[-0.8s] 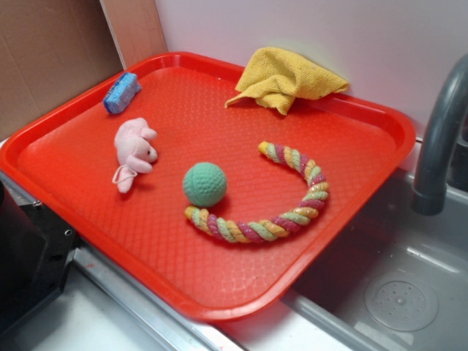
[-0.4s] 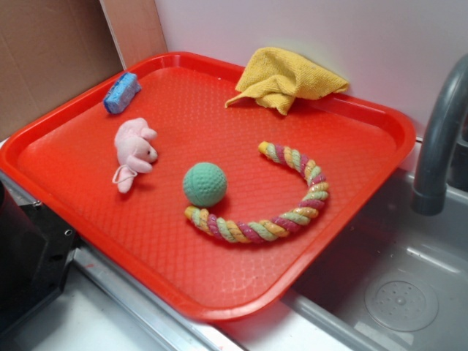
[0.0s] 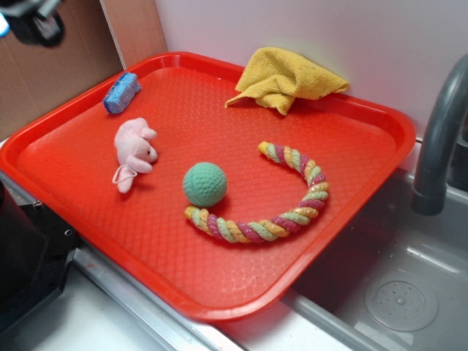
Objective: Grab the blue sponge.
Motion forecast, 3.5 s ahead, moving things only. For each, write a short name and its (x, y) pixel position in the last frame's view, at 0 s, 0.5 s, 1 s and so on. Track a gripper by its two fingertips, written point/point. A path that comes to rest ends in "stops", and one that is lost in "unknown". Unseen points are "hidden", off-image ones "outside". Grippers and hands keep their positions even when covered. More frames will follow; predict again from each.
blue sponge: (122, 93) (122, 93) (122, 93) (122, 93) (122, 93) (111, 97) (73, 54) (72, 34)
robot's right gripper: outside/(44, 33) (24, 64)/(68, 61) (25, 62)/(69, 60) (69, 85)/(110, 78) (103, 105)/(142, 101) (102, 110)/(126, 109) (62, 60)/(83, 58) (62, 46)/(78, 46)

